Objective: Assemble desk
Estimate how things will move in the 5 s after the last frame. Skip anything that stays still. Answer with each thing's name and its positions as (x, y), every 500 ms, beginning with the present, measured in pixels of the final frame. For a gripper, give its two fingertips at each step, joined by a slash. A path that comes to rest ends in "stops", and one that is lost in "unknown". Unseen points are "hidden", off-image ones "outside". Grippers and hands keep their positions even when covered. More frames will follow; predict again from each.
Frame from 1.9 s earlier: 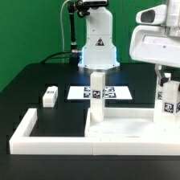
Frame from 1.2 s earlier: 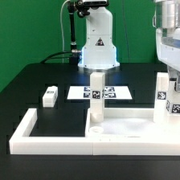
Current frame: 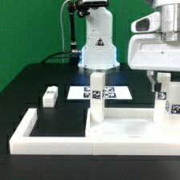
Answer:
gripper: (160, 91)/outside (161, 93)/outside (165, 93)/(177, 96) (168, 94)/(170, 98) (172, 93)/(172, 98) (178, 88)/outside (160, 92)/outside (169, 93)/outside (167, 92)/(178, 96) (175, 92)/(176, 97) (173, 91)/outside

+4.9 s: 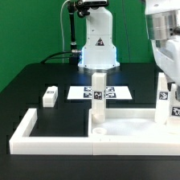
gripper: (173, 91)/outside (174, 92)/outside (160, 97)/outside (167, 97)/outside (169, 95)/(177, 99) (172, 96)/(171, 100) (170, 93)/outside (160, 98)/outside (163, 100)/outside (166, 99)/(175, 103) (170, 98)/(170, 102)

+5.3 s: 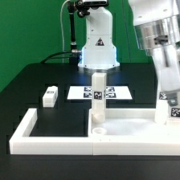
white desk top: (136, 129) (136, 129) (136, 129) (136, 129) (132, 125) (129, 120) (125, 121) (121, 123) (118, 124) stops
white desk leg: (99, 97) (99, 97) (99, 97) (99, 97) (101, 90) (102, 83) (99, 85) (95, 89) (92, 92) stops
white desk leg: (164, 98) (164, 98) (164, 98) (164, 98) (164, 97) (165, 95) (161, 96) (156, 96) (154, 97) stops
white desk leg: (176, 113) (176, 113) (176, 113) (175, 113) (173, 113) (170, 112) (164, 112) (157, 111) (154, 111) stops
gripper: (170, 98)/(171, 103) (165, 95)/outside (158, 96)/outside (167, 98)/outside (171, 96)/outside (177, 98)/(177, 103) (177, 99)/(173, 104) (178, 97)/(171, 107) (157, 85)/(151, 92) (159, 85)/(153, 92) (115, 64)/(119, 63)

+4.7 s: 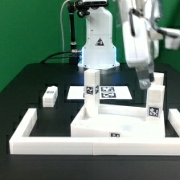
gripper: (149, 81)/(146, 86) (107, 62)/(114, 60) (85, 69)/(103, 66) (51, 71)/(74, 68) (37, 82)/(63, 80) (36, 85)/(61, 83) (28, 83)/(53, 80) (26, 91)/(50, 89) (28, 93)/(51, 92) (35, 98)/(56, 97) (35, 99)/(56, 98)

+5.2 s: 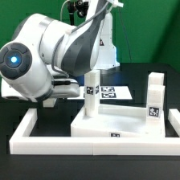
white desk leg: (50, 96) (50, 96) (49, 96) (49, 78) (44, 82) (48, 74) (52, 69) (53, 68) (56, 74) (62, 78) (73, 77)
gripper: (36, 98)/(58, 97) (42, 97)/(52, 97) (42, 97)/(51, 97) (41, 78)/(51, 77) (42, 76)/(52, 76) (35, 70)/(47, 70) (48, 47)/(61, 46) (45, 49)/(59, 49) (49, 52)/(63, 54) (49, 56)/(63, 57) (72, 57)/(86, 56)

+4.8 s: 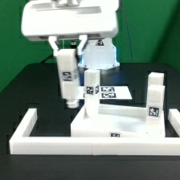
white desk leg: (155, 112) (155, 112) (155, 112) (155, 112) (155, 112) (155, 112) (157, 112) (158, 112) stops
white desk leg: (69, 77) (79, 77) (71, 89) (81, 92) (82, 97) (80, 100) (82, 102) (84, 103) stops
gripper: (59, 58)/(72, 57) (71, 58)/(85, 57) (65, 71)/(78, 71) (77, 74)/(90, 74) (74, 79)/(87, 79) (72, 83)/(85, 84) (75, 84)/(88, 85) (78, 85)/(91, 86) (72, 86)/(99, 88) (71, 86)/(100, 89) (72, 75)/(102, 75)

